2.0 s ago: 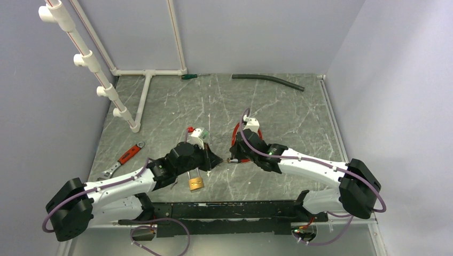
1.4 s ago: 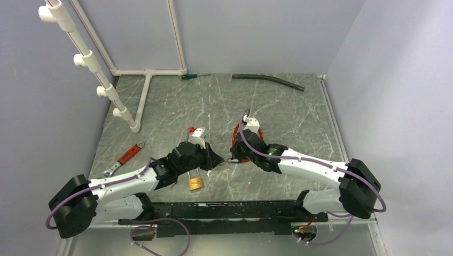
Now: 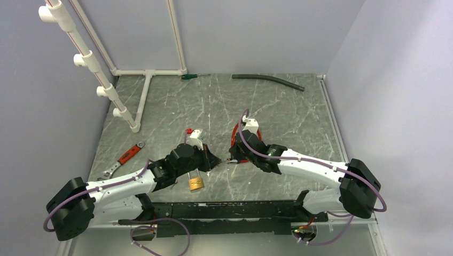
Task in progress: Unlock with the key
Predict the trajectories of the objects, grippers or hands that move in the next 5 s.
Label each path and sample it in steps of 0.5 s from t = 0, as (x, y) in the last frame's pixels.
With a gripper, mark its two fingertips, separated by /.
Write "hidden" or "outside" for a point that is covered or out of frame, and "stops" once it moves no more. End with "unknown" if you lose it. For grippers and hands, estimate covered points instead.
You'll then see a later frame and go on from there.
small cable-lock keys: (223, 161) (222, 161) (223, 161) (224, 161) (223, 161) (223, 161) (224, 161) (224, 160) (224, 158) (226, 156) (229, 154)
robot's left gripper: (220, 160)/(220, 160) (220, 159)/(220, 159) (221, 159)/(221, 159) (221, 159)/(221, 159) (221, 159)/(221, 159) (221, 159)/(221, 159) (222, 161)/(222, 161) (222, 158)/(222, 158) (221, 158)/(221, 158) (222, 155)/(222, 155) (226, 152)/(226, 152)

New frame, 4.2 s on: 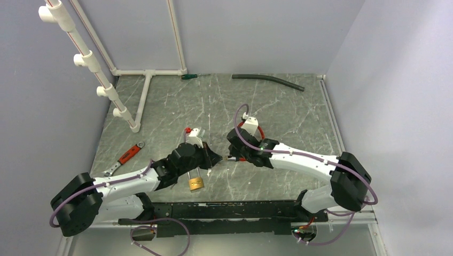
red cable lock: (248, 141) (250, 139) (251, 138) (250, 141) (251, 141) (245, 142) (240, 142) (237, 142) (235, 143) (235, 146) (236, 150)
small cable-lock keys: (224, 158) (227, 155) (229, 154) (227, 157) (226, 160) (223, 158) (220, 158) (217, 158) (216, 160) (216, 162) (216, 164)
robot's right gripper: (231, 147)/(232, 148) (231, 145)/(232, 146) (236, 145)/(236, 145) (231, 147)/(233, 148) (222, 152)/(235, 151) (225, 156)/(241, 148) (227, 173)/(238, 158) (226, 171)/(235, 156) (220, 169)/(228, 156) (220, 164)/(222, 162) (221, 169)/(223, 165)

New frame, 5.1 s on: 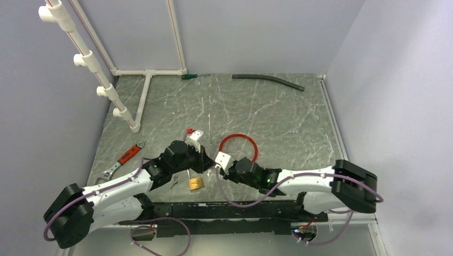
red cable lock: (237, 152) (229, 157) (228, 167) (228, 162) (227, 155) (228, 151) (228, 161) (228, 161) (233, 153) (235, 153) (239, 148)
small cable-lock keys: (216, 164) (220, 161) (221, 159) (219, 152) (218, 145) (223, 136) (220, 139) (224, 137) (257, 120) (267, 121) (265, 107)
robot's left gripper: (215, 162)/(215, 162) (220, 157)/(220, 157) (222, 153)/(222, 155) (219, 151)/(223, 165) (206, 142)/(214, 151) (203, 146)/(214, 157) (217, 142)/(222, 149) (216, 142)/(216, 142) (202, 142)/(203, 142) (199, 144)/(200, 144) (193, 145)/(210, 151)
robot's right gripper: (222, 170)/(223, 167) (223, 170)/(224, 166) (224, 169)/(225, 165) (223, 166)/(224, 163) (226, 159)/(227, 155) (229, 151)/(230, 147) (227, 154)/(228, 152) (229, 151)/(230, 149) (257, 133)/(259, 130) (264, 135)/(267, 132) (259, 129)/(262, 127)

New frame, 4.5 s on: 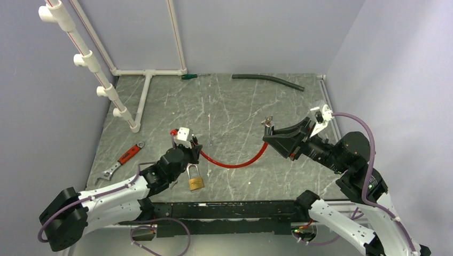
red cable lock: (235, 153) (239, 147) (244, 141) (287, 106) (265, 107) (253, 120) (251, 124) stops
small cable-lock keys: (268, 121) (264, 106) (261, 91) (302, 41) (245, 70) (214, 94) (202, 105) stops
robot's left gripper: (199, 144)/(200, 145) (193, 145)/(211, 151) (187, 141)/(207, 146) (176, 147)/(196, 151) (170, 145)/(191, 150) (165, 149)/(186, 155) (166, 150)/(187, 156) (159, 149)/(181, 153) (145, 149)/(168, 150) stops
robot's right gripper: (264, 135)/(267, 132) (259, 129)/(261, 126) (259, 107)/(263, 106) (302, 55)/(308, 55) (236, 99)/(240, 97) (213, 112)/(216, 111) (209, 116)/(222, 113) (195, 142)/(210, 136) (184, 182)/(200, 177) (191, 184)/(207, 179) (188, 186)/(203, 181)

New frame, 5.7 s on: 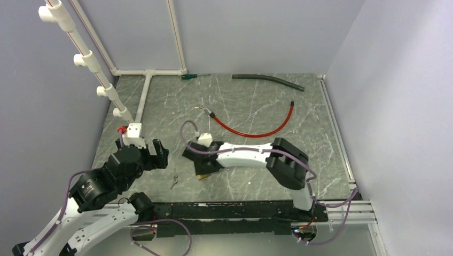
brass padlock: (203, 169) (227, 153) (232, 152) stops
silver padlock keys on ring: (175, 180) (175, 180) (175, 180) (175, 180) (175, 180) (176, 179) (182, 175) (195, 167) (205, 164) (211, 155) (212, 154)
robot's left gripper: (144, 149)/(168, 150) (151, 149)/(174, 151) (164, 163)/(182, 164) (165, 173)/(179, 169) (173, 174)/(181, 171) (175, 175)/(178, 174) (186, 171)/(186, 171) (193, 164)/(193, 164) (203, 161)/(203, 161) (209, 155)/(209, 155) (210, 154)/(210, 154)
robot's right gripper: (202, 172)/(211, 170) (229, 155)/(241, 153) (237, 145)/(259, 144) (238, 151)/(259, 150) (238, 149)/(258, 149) (237, 149)/(257, 149) (235, 151)/(254, 151) (229, 150)/(247, 150) (222, 157)/(231, 153) (218, 155)/(221, 151) (215, 155)/(217, 152)

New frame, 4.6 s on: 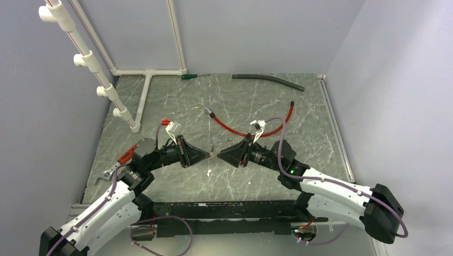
silver padlock keys on ring: (212, 153) (212, 154) (212, 155) (212, 157) (212, 162) (211, 166) (211, 168) (211, 168) (209, 160) (209, 151) (209, 151)
robot's left gripper: (209, 154)/(209, 154) (210, 154)/(210, 154) (210, 155)/(210, 155) (209, 153)/(209, 153) (204, 154)/(208, 158) (210, 154)/(211, 157) (212, 158)/(212, 160) (211, 160)/(211, 160) (205, 149)/(205, 149) (206, 141)/(206, 141) (207, 141)/(207, 141)
robot's right gripper: (218, 154)/(220, 151) (215, 155)/(217, 153) (211, 155)/(212, 154) (211, 154)/(211, 154) (213, 156)/(213, 156) (212, 166)/(212, 166) (211, 167)/(211, 167) (211, 167)/(211, 167) (211, 162)/(216, 155) (210, 156)/(213, 151) (208, 155)/(211, 150)

